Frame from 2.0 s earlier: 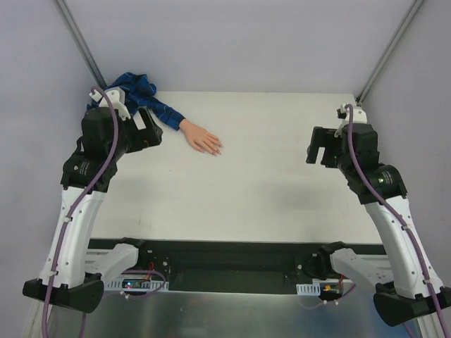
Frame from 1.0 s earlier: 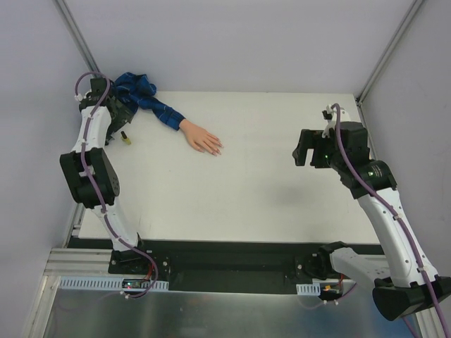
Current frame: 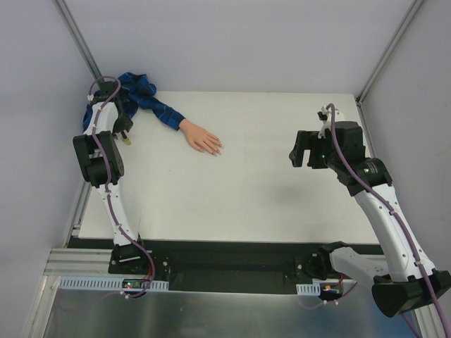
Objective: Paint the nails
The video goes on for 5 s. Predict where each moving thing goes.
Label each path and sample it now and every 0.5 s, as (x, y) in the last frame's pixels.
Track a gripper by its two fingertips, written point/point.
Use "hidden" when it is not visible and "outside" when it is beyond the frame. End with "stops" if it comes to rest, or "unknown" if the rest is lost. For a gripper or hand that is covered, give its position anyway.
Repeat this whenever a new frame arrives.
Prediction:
yellow nail polish bottle: (127, 141) (127, 142) (131, 145) (170, 154) (211, 187) (218, 193) (223, 198) (222, 197) (221, 197) (229, 190) (236, 184)
black nail polish cap with brush: (123, 134) (123, 135) (128, 139) (165, 147) (205, 181) (211, 186) (216, 191) (215, 190) hidden hidden (234, 175)
robot's left gripper: (116, 138)/(126, 132) (119, 137)/(125, 133) (123, 137)/(125, 137) (168, 144)/(170, 144) (212, 181)/(213, 182) (223, 190)/(223, 192) (224, 190)/(224, 192) (222, 190)/(222, 192) (219, 171)/(224, 192) (223, 161)/(229, 177) (234, 163)/(236, 175)
robot's right gripper: (291, 155)/(317, 155) (290, 155)/(315, 154) (285, 157)/(310, 156) (252, 180)/(270, 167) (237, 198)/(241, 177) (227, 209)/(224, 190) (221, 206)/(219, 194) (220, 204)/(219, 196) (220, 203)/(220, 199) (234, 191)/(235, 187) (233, 189)/(233, 185)

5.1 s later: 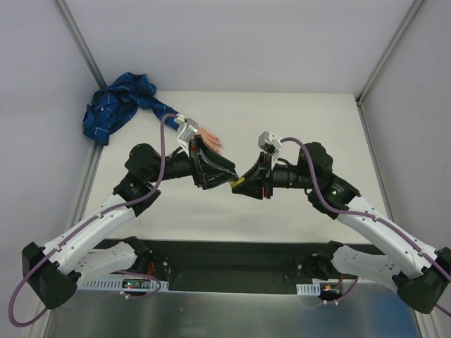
yellow nail polish bottle: (237, 183) (240, 174) (243, 162) hidden (234, 177) (233, 173) (234, 159) (236, 165) (234, 175) (233, 169) hidden
black nail polish cap with brush: (234, 175) (237, 166) (239, 155) (237, 156) hidden (231, 165) (231, 152) (229, 154) hidden (227, 156) (229, 151)
robot's left gripper: (235, 165)/(237, 174) (239, 162)/(240, 163) (238, 152)/(241, 153) (229, 150)/(242, 165) (233, 163)/(236, 176) (237, 162)/(237, 163) (230, 143)/(232, 144) (222, 152)/(234, 164) (230, 161)/(234, 171) (232, 159)/(233, 160) (227, 149)/(237, 154)
robot's right gripper: (232, 189)/(233, 185) (233, 179)/(235, 176) (240, 164)/(244, 161) (232, 178)/(234, 173) (225, 183)/(226, 179) (227, 178)/(228, 174) (228, 157)/(232, 154) (227, 171)/(229, 167) (226, 180)/(227, 176) (224, 171)/(227, 167) (227, 166)/(231, 162)

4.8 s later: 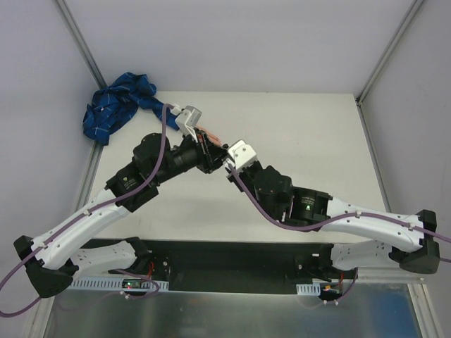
black nail polish cap with brush: (225, 148) (235, 158) hidden (237, 157) (238, 152) hidden (240, 155) (243, 155) (239, 146) hidden (240, 157)
robot's left gripper: (232, 151)/(234, 152) (221, 148)/(233, 158) (242, 161)/(244, 169) (241, 159)/(243, 166) (243, 155)/(244, 156) (242, 140)/(244, 141) (233, 139)/(244, 151) (247, 157)/(248, 164) (244, 151)/(245, 152) (235, 145)/(250, 154) (239, 146)/(242, 154)
robot's right gripper: (230, 161)/(234, 157) (236, 171)/(238, 167) (236, 179)/(237, 175) (234, 175)/(234, 171) (234, 172)/(235, 168) (238, 151)/(243, 148) (238, 167)/(241, 162) (239, 173)/(239, 169) (236, 160)/(240, 157) (239, 161)/(243, 157) (237, 170)/(238, 166)

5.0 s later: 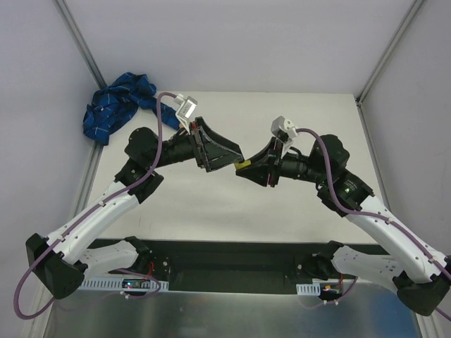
yellow nail polish bottle: (243, 165) (243, 157) hidden (241, 125) hidden (230, 127) (230, 127) hidden (233, 143) stops
black nail polish cap with brush: (240, 157) (240, 146) (245, 122) (239, 113) (231, 113) (227, 114) (226, 114) hidden (228, 134) stops
robot's left gripper: (239, 146)/(242, 154) (243, 151)/(243, 152) (248, 122)/(249, 122) (230, 111)/(245, 113) (233, 117)/(240, 119) (234, 116)/(237, 117) (234, 113)/(236, 113) (229, 119)/(243, 120) (228, 122)/(234, 125) (227, 131)/(233, 134) (230, 132)/(232, 133)
robot's right gripper: (237, 171)/(238, 166) (235, 168)/(236, 164) (248, 133)/(252, 131) (241, 127)/(243, 124) (226, 133)/(226, 131) (225, 131)/(225, 129) (224, 127)/(228, 124) (226, 132)/(230, 129) (228, 148)/(229, 145) stops

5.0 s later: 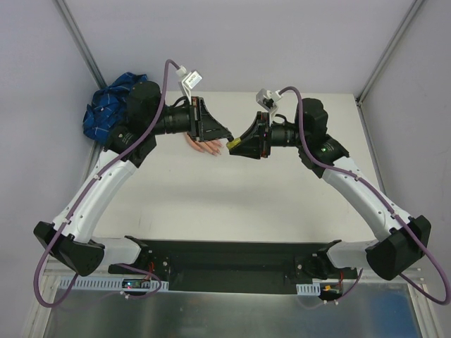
robot's left gripper: (230, 132)/(232, 133) (225, 131)/(227, 131) (222, 128)/(224, 127) (220, 129)/(222, 128) (204, 122)/(221, 122) (227, 127)/(231, 131) (229, 128)/(231, 132) (226, 125)/(227, 125) (227, 125)/(229, 124) (212, 119)/(226, 124) (230, 131)/(236, 139)
robot's right gripper: (230, 150)/(230, 147) (224, 146)/(227, 142) (228, 140)/(232, 136) (228, 141)/(231, 137) (235, 147)/(237, 144) (228, 152)/(229, 149) (227, 148)/(227, 144) (222, 142)/(226, 138) (231, 139)/(235, 135) (238, 143)/(240, 139) (233, 155)/(233, 152)

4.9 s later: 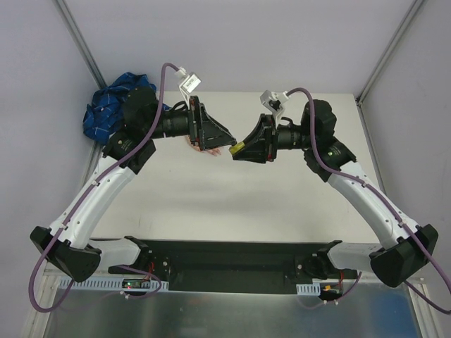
yellow nail polish bottle: (237, 149) (234, 145) (233, 139) (238, 138) (240, 140) (240, 142) (240, 141) (241, 141) (241, 140) (242, 139) (246, 140)
black nail polish cap with brush: (232, 141) (229, 136) (228, 129) (225, 120) (225, 121) (227, 123) stops
robot's left gripper: (230, 131)/(236, 139) (233, 134)/(234, 137) (229, 124)/(231, 124) (226, 116)/(228, 116) (226, 116)/(228, 116) (228, 118)/(230, 117) (228, 119)/(230, 119) stops
robot's right gripper: (233, 156)/(233, 152) (230, 152)/(229, 149) (229, 140)/(233, 137) (235, 139)/(239, 135) (237, 141)/(241, 137) (234, 145)/(237, 141) (235, 143)/(238, 139) (235, 143)/(238, 139) (235, 143)/(238, 139) (236, 142)/(239, 138) (239, 141)/(243, 137)

